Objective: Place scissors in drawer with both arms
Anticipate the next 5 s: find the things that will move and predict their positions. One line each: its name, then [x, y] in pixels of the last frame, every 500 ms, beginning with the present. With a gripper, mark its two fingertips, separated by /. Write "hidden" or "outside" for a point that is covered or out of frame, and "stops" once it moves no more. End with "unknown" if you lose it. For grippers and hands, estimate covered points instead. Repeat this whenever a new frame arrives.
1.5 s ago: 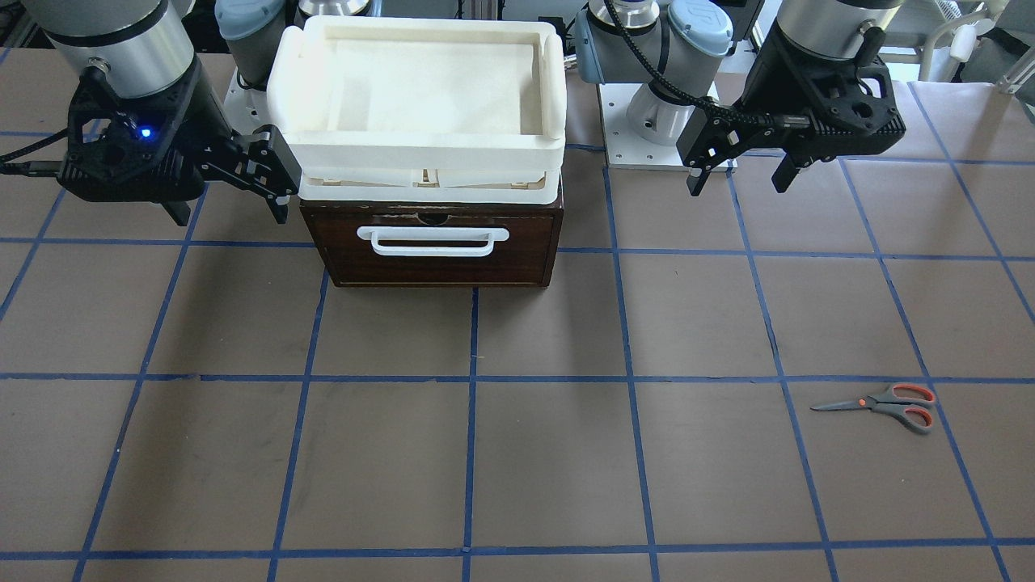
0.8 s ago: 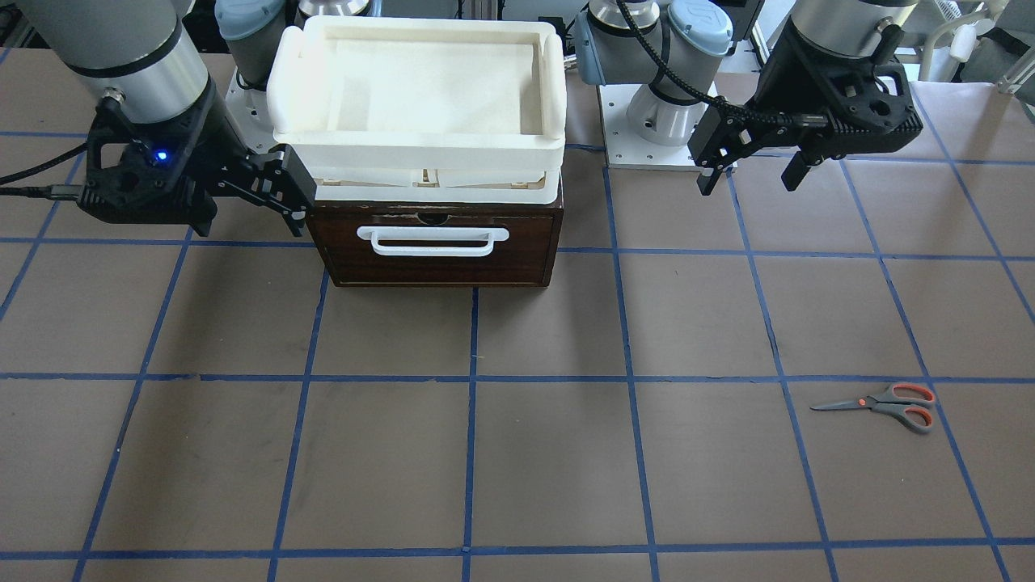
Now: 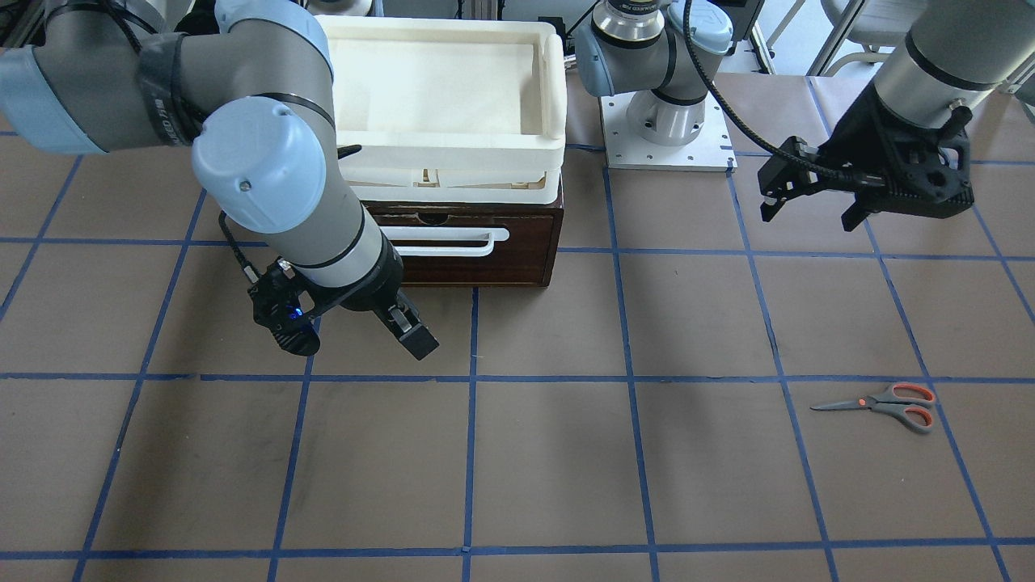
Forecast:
robot's left gripper: [840, 226]/[767, 217] [897, 250]/[832, 223] [912, 281]/[856, 245] [931, 323]/[887, 273] [942, 358]/[905, 304] [933, 376]/[901, 322] [912, 396]/[889, 342] [887, 413]/[873, 359] [881, 429]/[870, 375] [888, 425]/[875, 373] [893, 423]/[879, 371]
robot's right gripper: [424, 342]/[385, 290] [446, 343]/[421, 284] [440, 319]/[419, 258] [435, 336]/[431, 271] [435, 336]/[432, 272] [443, 317]/[438, 253] [439, 309]/[440, 247] [435, 308]/[438, 247] [433, 302]/[435, 240] stops

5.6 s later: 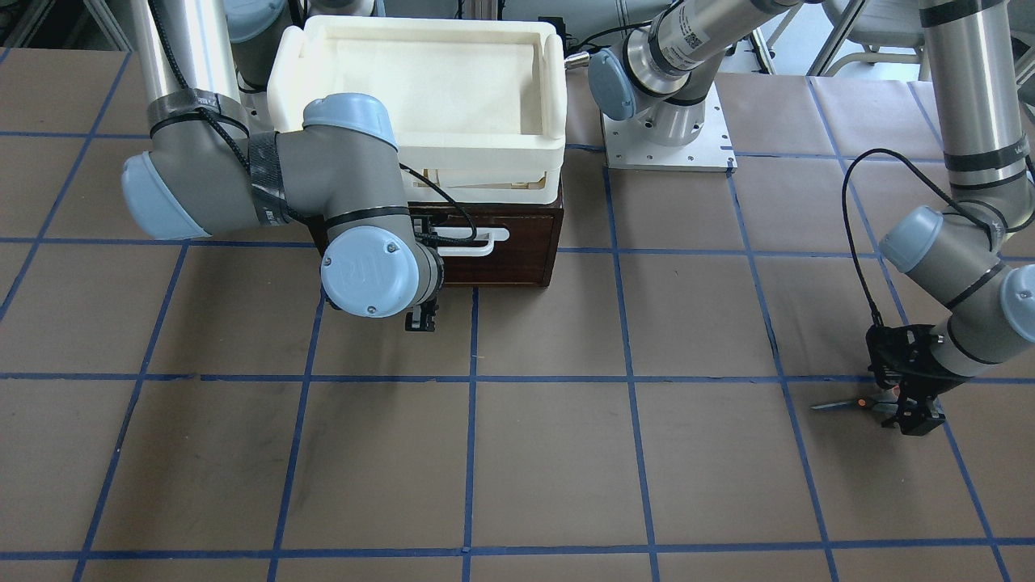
scissors with orange and grey handles: [885, 406] [885, 404] [885, 401] [905, 389] [925, 370] [889, 314] [853, 259] [815, 236] [776, 236] stops
wooden drawer with white handle: [433, 197] [434, 204] [435, 210] [435, 217] [435, 224] [436, 229] [436, 235] [437, 242] [437, 250] [437, 256] [438, 263]
robot's left gripper: [884, 423]/[871, 372] [880, 422]/[868, 374] [876, 409]/[871, 390] [891, 408]/[885, 389] [929, 380]/[922, 360] [935, 315]/[926, 293] [867, 255]/[856, 232] [785, 246]/[773, 224] [764, 246]/[753, 223] stops
robot's right gripper: [430, 302]/[433, 242] [426, 316]/[428, 255] [425, 327]/[427, 265] [422, 342]/[424, 280] [411, 352]/[414, 289] [411, 363]/[414, 300] [413, 372]/[415, 308] [413, 378]/[415, 314] [413, 392]/[415, 327] [412, 400]/[414, 335] [411, 407]/[413, 341]

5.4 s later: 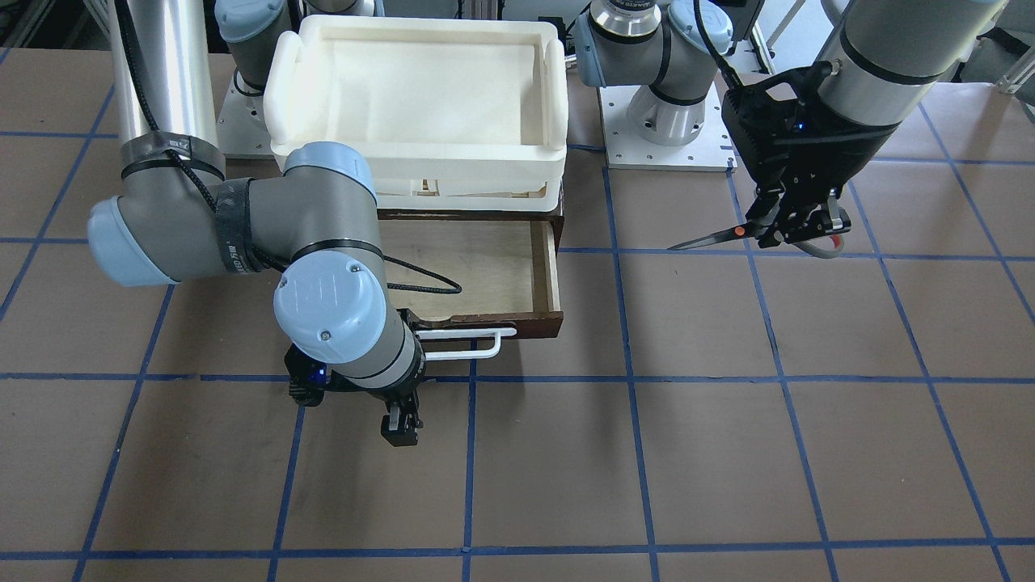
scissors with orange and grey handles: [773, 236] [770, 238] [767, 240] [748, 239] [713, 235] [658, 229] [599, 223] [543, 230] [489, 247] [461, 261] [447, 273]
wooden drawer with white handle: [438, 268] [438, 276] [438, 284] [439, 290] stops
robot's left gripper: [763, 244]/[752, 221] [763, 245]/[752, 222] [761, 247]/[751, 225] [744, 254]/[735, 231] [707, 247]/[700, 224] [647, 237]/[642, 214] [591, 228]/[586, 205] [537, 239]/[530, 217] [480, 257]/[475, 235] [450, 268]/[448, 247] [444, 284]/[442, 264]
robot's right gripper: [414, 421]/[416, 355] [415, 433]/[417, 366] [413, 442]/[414, 375] [413, 453]/[415, 385] [405, 460]/[408, 391] [391, 453]/[396, 382] [331, 408]/[339, 333] [178, 268]/[183, 191] [166, 179]/[147, 110] [187, 145]/[134, 97] [193, 148]/[117, 121]

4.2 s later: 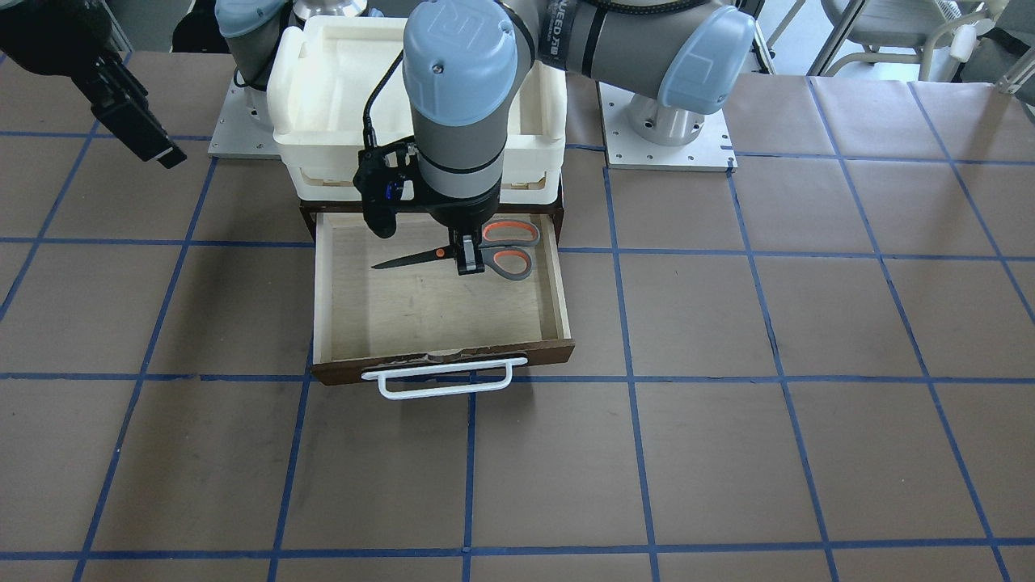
scissors with orange and grey handles: [469, 254] [456, 265] [443, 277] [442, 283] [442, 288] stops
robot's left gripper: [464, 262]/[460, 240] [448, 275]/[446, 254] [440, 285]/[438, 265] [434, 283]/[433, 263] [434, 283]/[433, 261] [436, 295]/[432, 244] [435, 293]/[431, 235] [483, 299]/[464, 238] [592, 269]/[532, 221] [708, 215]/[622, 198] [772, 193]/[685, 189]
robot's right gripper: [177, 162]/[141, 101] [192, 143]/[129, 102] [194, 151]/[114, 131] [202, 164]/[112, 155] [213, 167]/[122, 158] [216, 169]/[126, 160] [216, 176]/[126, 167] [248, 180]/[160, 170] [297, 201]/[210, 193] stops

